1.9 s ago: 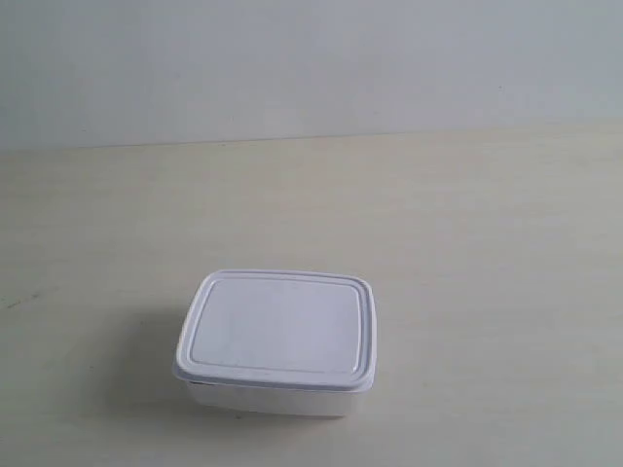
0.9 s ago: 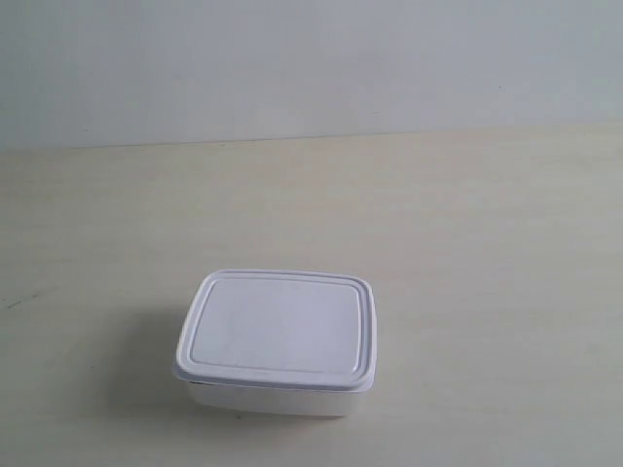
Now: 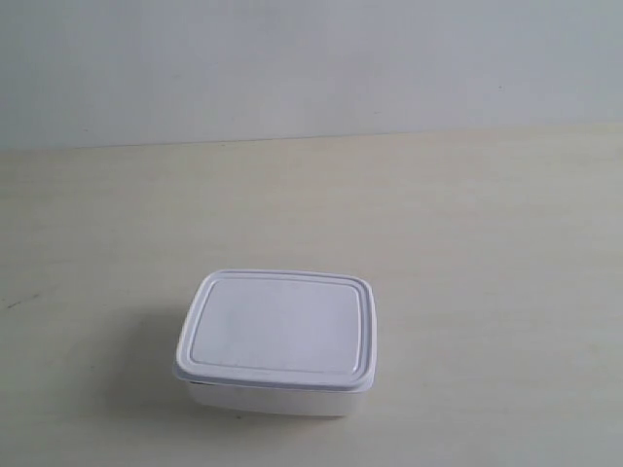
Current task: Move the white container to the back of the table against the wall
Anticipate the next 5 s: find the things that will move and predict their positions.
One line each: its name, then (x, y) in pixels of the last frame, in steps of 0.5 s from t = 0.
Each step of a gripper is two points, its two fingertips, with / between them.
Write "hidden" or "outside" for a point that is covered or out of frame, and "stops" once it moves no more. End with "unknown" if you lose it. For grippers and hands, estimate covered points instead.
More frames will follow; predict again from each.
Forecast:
robot's left gripper: outside outside outside outside (97, 221)/(98, 220) (238, 449)/(238, 450) (188, 408)/(189, 408) (195, 451)/(196, 451) (204, 419)/(205, 419) (209, 400)/(210, 400) (206, 385)/(207, 385)
robot's right gripper: outside outside outside (588, 62)/(588, 62) (459, 172)/(460, 172) (326, 399)/(327, 399) (338, 442)/(339, 441) (350, 448)/(351, 447) (364, 433)/(364, 433) (341, 407)/(342, 407) (344, 393)/(345, 392)

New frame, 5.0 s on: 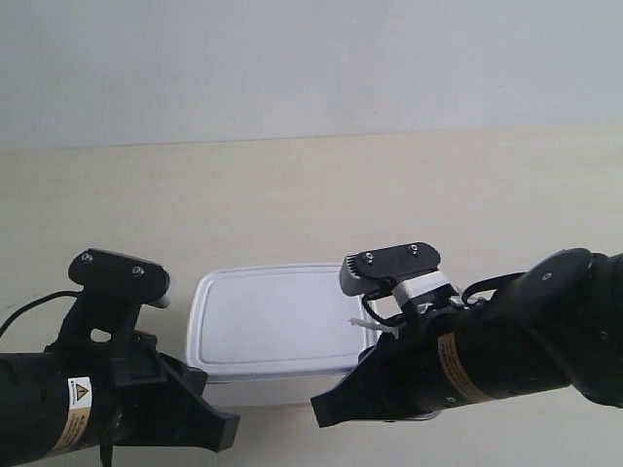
white lidded container: (284, 334) (290, 324) (289, 305) (296, 287) (303, 271) (309, 257) (316, 242) (322, 233) (326, 225) (326, 213) (326, 200)
robot's left gripper: (206, 385)/(207, 385) (228, 390)/(229, 390) (218, 352)/(219, 352) (222, 325)/(222, 325) (245, 307)/(245, 307) (245, 292)/(246, 292) (260, 279)/(261, 279) (270, 256)/(271, 256) (286, 264)/(286, 264) (282, 251)/(282, 251) (288, 239)/(288, 239)
robot's right gripper: (344, 393)/(345, 392) (344, 387)/(344, 387) (356, 362)/(357, 362) (341, 345)/(341, 345) (350, 324)/(350, 324) (370, 301)/(371, 301) (361, 278)/(361, 278) (366, 271)/(366, 270) (363, 261)/(364, 260) (358, 251)/(358, 251) (357, 228)/(358, 227)

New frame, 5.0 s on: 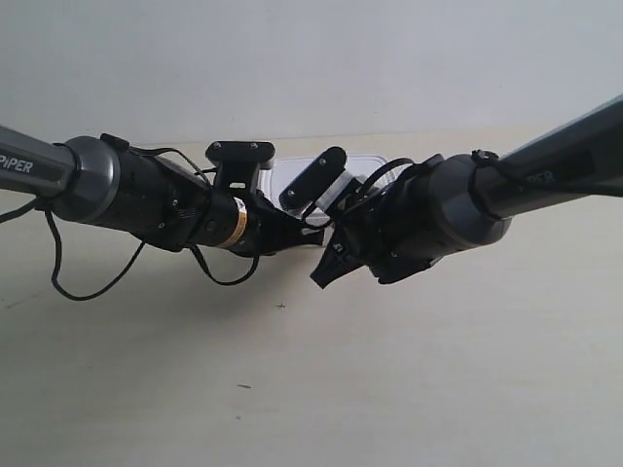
white lidded container: (326, 200) (328, 193) (329, 188) (327, 184) (326, 179) (325, 174) (323, 170) (321, 166) (320, 162) (318, 158) (318, 156)
robot's left gripper: (288, 239)/(288, 239) (289, 230)/(290, 230) (269, 219)/(269, 219) (297, 239)/(297, 239) (311, 218)/(311, 218) (309, 200)/(309, 200) (293, 196)/(294, 196) (291, 196)/(292, 196) (294, 192)/(294, 192) (292, 182)/(292, 182) (293, 177)/(294, 177)
robot's right gripper: (357, 228)/(358, 227) (360, 224)/(361, 223) (360, 211)/(361, 210) (353, 215)/(354, 214) (379, 196)/(380, 196) (372, 189)/(373, 189) (363, 189)/(364, 188) (360, 189)/(360, 188) (351, 184)/(352, 183) (347, 181)/(348, 181) (344, 185)/(345, 185)

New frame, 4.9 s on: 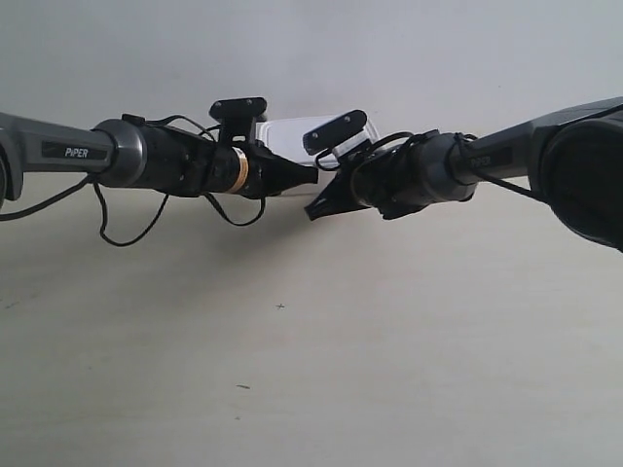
white lidded container: (318, 157) (317, 153) (317, 150) (316, 148) (317, 145) stops
robot's left gripper: (293, 180)/(293, 180) (283, 183)/(284, 183) (285, 177)/(286, 177) (286, 169)/(286, 169) (283, 166)/(283, 166) (277, 170)/(277, 170) (240, 165)/(240, 165) (209, 176)/(209, 176) (166, 192)/(167, 192) (105, 236)/(106, 236) (40, 272)/(40, 272)
robot's right gripper: (345, 186)/(345, 186) (342, 178)/(343, 178) (340, 175)/(341, 175) (336, 173)/(336, 173) (324, 173)/(325, 173) (317, 172)/(317, 171) (309, 168)/(310, 168) (306, 163)/(306, 163) (305, 165)/(306, 165) (320, 173)/(320, 173) (348, 170)/(349, 169)

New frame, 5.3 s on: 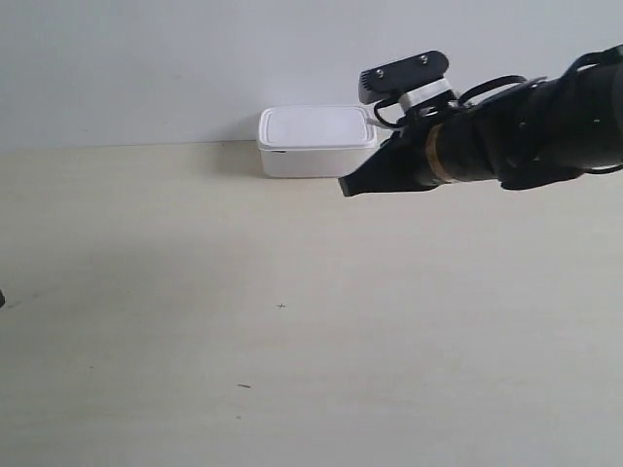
robot's right gripper: (377, 165)/(378, 164) (482, 130)/(483, 130) outside outside outside (613, 347)/(614, 346) (612, 348)/(613, 347) outside outside stops

